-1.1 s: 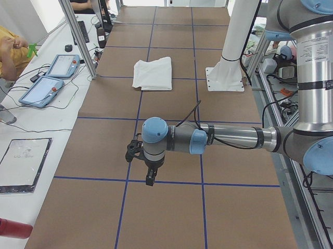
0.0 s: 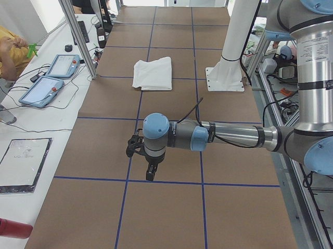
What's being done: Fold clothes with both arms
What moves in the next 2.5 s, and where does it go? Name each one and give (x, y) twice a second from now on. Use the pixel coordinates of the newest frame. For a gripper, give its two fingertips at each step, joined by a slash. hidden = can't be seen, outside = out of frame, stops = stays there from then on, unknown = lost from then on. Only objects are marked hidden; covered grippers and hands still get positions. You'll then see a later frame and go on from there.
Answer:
robot's left gripper: (152, 178)/(157, 160) (153, 179)/(158, 161) (156, 183)/(160, 165) (158, 188)/(162, 169) stops

